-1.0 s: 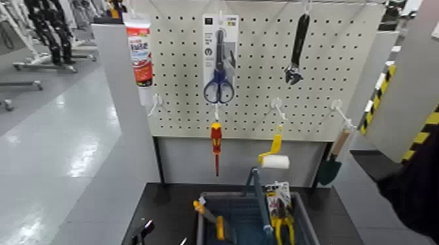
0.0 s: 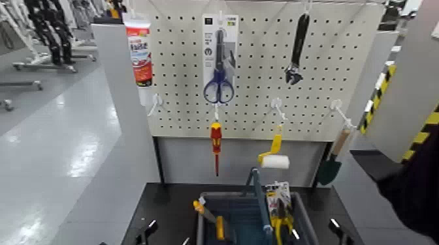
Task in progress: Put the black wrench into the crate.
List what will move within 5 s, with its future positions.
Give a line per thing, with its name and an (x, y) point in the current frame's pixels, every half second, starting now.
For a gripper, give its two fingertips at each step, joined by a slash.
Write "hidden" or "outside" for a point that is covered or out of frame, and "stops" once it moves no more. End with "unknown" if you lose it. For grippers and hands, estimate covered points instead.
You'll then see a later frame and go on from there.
black adjustable wrench: (298, 49) (298, 49) (298, 49) (298, 49) (298, 49) (298, 49) (298, 49) (298, 49) (298, 48) (300, 46) (306, 29)
robot's left gripper: (157, 226)/(189, 243) (160, 225)/(192, 242) (164, 223)/(195, 241) (170, 221)/(200, 240) (172, 219)/(203, 239) stops
robot's right gripper: (293, 237)/(332, 225) (298, 184)/(335, 173) (303, 138)/(339, 126) (301, 107)/(334, 92) (294, 84)/(324, 69) (284, 72)/(308, 56) (278, 61)/(295, 50) (284, 49)/(287, 47) (287, 48)/(288, 47) (289, 44)/(290, 44) (295, 26)/(296, 26)

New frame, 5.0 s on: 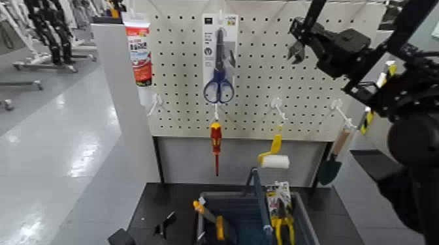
black adjustable wrench: (306, 29) (304, 51) (295, 103) (290, 155) (291, 185) (287, 210) (285, 223) stops
robot's right gripper: (295, 26)/(296, 26) (297, 36)/(298, 35) (281, 106)/(282, 106) (281, 153)/(282, 153) (285, 182)/(286, 182) (278, 207)/(279, 207) (272, 214)/(288, 210) (273, 215)/(301, 206) (282, 221)/(316, 209) (296, 242)/(339, 234) outside

